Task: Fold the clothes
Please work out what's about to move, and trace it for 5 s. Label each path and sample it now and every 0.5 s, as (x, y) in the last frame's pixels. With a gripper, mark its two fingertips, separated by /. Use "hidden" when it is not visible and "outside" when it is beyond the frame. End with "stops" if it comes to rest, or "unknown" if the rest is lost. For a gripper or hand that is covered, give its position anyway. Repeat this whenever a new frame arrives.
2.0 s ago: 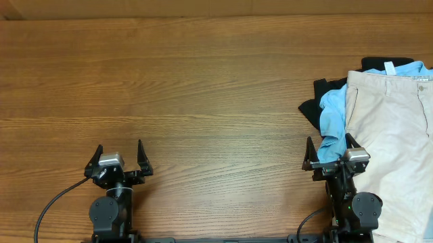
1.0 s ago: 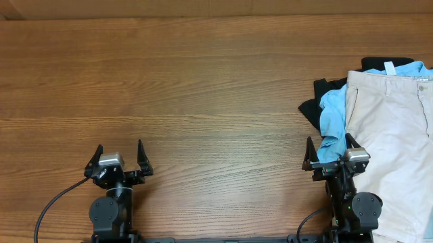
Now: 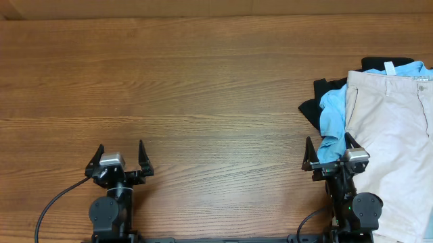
beige shorts: (395, 157) (395, 157) (395, 157) (395, 157) (395, 157) (395, 157) (395, 157) (395, 155) (395, 152) (371, 136) (310, 134)
robot's left gripper: (103, 146)/(140, 142) (96, 134)/(139, 135) (79, 101)/(126, 101) (99, 90)/(141, 90) (108, 92)/(147, 93) (109, 94)/(148, 95) (110, 95)/(149, 95) (110, 95)/(149, 95) (110, 93)/(149, 93) (83, 70)/(129, 69) (16, 50)/(79, 44)
robot's right gripper: (308, 139)/(345, 134) (317, 137)/(357, 129) (317, 100)/(353, 105) (321, 57)/(352, 68) (334, 81)/(355, 93) (345, 78)/(360, 88) (347, 77)/(364, 87) (351, 81)/(360, 85) (367, 80)/(368, 80) (349, 29)/(350, 29) (160, 147)/(184, 118)

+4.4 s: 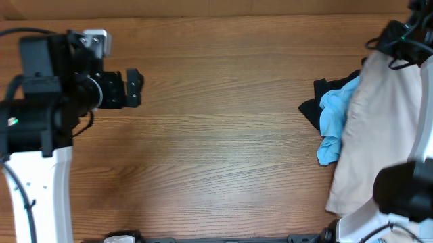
beige shorts: (388, 137) (327, 135) (265, 133) (229, 132) (229, 132) (170, 120) stops
robot's left gripper: (101, 79)/(143, 80) (23, 49)/(84, 43) (80, 59)/(106, 58) (165, 85)/(165, 85) (165, 106)/(165, 106) (103, 108)/(103, 108) (124, 71)/(125, 71) (114, 72)/(119, 71) (96, 81)/(104, 79) (105, 142)/(116, 138) (117, 181)/(130, 176)
robot's right gripper: (381, 41)/(382, 41) (179, 118)/(195, 101) (236, 80)/(270, 75) (325, 63)/(348, 77) (316, 70)/(339, 84) (271, 78)/(291, 84) (253, 114)/(275, 116) (247, 116)/(263, 116) (245, 118)/(258, 119) (250, 112)/(251, 112) (252, 112)/(266, 116)

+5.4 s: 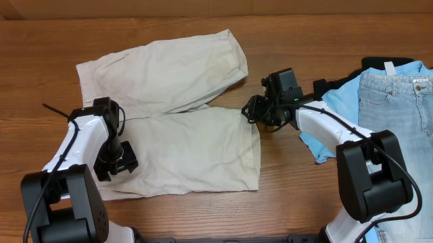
beige shorts: (170, 120) (173, 118) (175, 115) (177, 114) stops
robot's left gripper: (111, 181)/(130, 173) (108, 179)/(130, 170) (103, 179)/(129, 168) (101, 187)/(129, 173) (97, 199)/(116, 184) (102, 201)/(117, 188) (102, 194)/(115, 184) (110, 137)/(111, 136) (133, 139)/(136, 137) (134, 147)/(136, 146) (122, 149)/(127, 146)
robot's right gripper: (242, 114)/(253, 117) (253, 110)/(253, 110) (263, 88)/(274, 93) (276, 129)/(291, 136) (276, 163)/(292, 170) (272, 148)/(288, 154) (267, 143)/(279, 147) (267, 106)/(272, 107) (256, 89)/(266, 93) (257, 119)/(261, 120) (266, 140)/(271, 141)

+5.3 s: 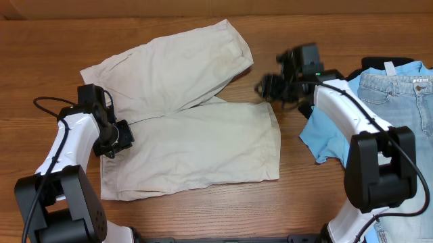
beige shorts: (181, 115) (181, 115) (181, 115) (182, 115) (192, 114) (192, 114) (192, 114) (196, 110) (202, 107) stops
robot's left gripper: (121, 149)/(129, 146) (123, 145)/(133, 140) (123, 145)/(134, 140) (122, 145)/(135, 140) (122, 144)/(135, 138) (122, 135)/(139, 128) (128, 135)/(140, 131) (127, 138)/(141, 133) (131, 140)/(142, 136) (120, 130)/(131, 126) (90, 154)/(115, 141)
robot's right gripper: (255, 89)/(270, 92) (243, 58)/(258, 63) (238, 60)/(249, 64) (244, 52)/(244, 52) (277, 64)/(287, 70) (247, 66)/(261, 64) (252, 68)/(252, 68) (266, 47)/(270, 47) (269, 65)/(278, 66) (275, 59)/(287, 61) (284, 110)/(300, 115)

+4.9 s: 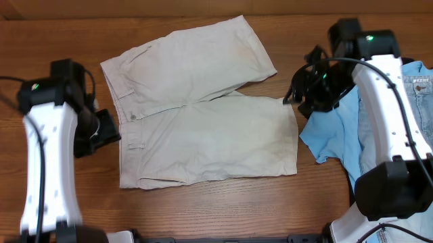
robot's left gripper: (97, 151)/(117, 142) (100, 182)/(117, 168) (113, 192)/(126, 178) (124, 190)/(130, 183) (123, 183)/(124, 182) (121, 182)/(121, 181) (120, 182)/(121, 181) (121, 184)/(121, 183) (117, 180)/(118, 179) (117, 180)/(118, 179) (114, 177)/(115, 177)
robot's right gripper: (284, 104)/(300, 109) (283, 132)/(299, 138) (276, 132)/(292, 137) (273, 128)/(290, 134) (302, 131)/(317, 141) (289, 167)/(304, 177) (283, 170)/(293, 177) (290, 177)/(292, 178) (281, 172)/(296, 183) (282, 174)/(286, 177) (297, 165)/(297, 165)

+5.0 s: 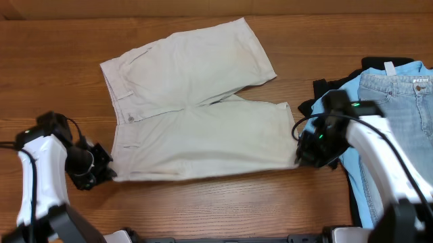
beige shorts: (198, 106) (198, 113) (194, 115) (190, 110) (188, 108) (185, 109) (184, 109) (185, 109) (177, 114) (167, 120) (159, 126)
robot's left gripper: (114, 177)/(115, 177) (88, 170)/(88, 170) (91, 161)/(91, 161) (89, 146)/(89, 146) (84, 131)/(84, 130) (80, 132)/(94, 119) (78, 147)/(104, 125) (117, 161)/(133, 147) (113, 167)/(113, 167) (82, 163)/(83, 162) (82, 163)/(83, 162)
robot's right gripper: (297, 165)/(297, 165) (315, 119)/(316, 119) (285, 67)/(285, 67) (267, 42)/(267, 42) (260, 47)/(260, 47) (266, 41)/(285, 45) (279, 78)/(303, 87) (260, 101)/(282, 106) (255, 109)/(272, 112) (252, 128)/(261, 131) (242, 133)/(245, 133)

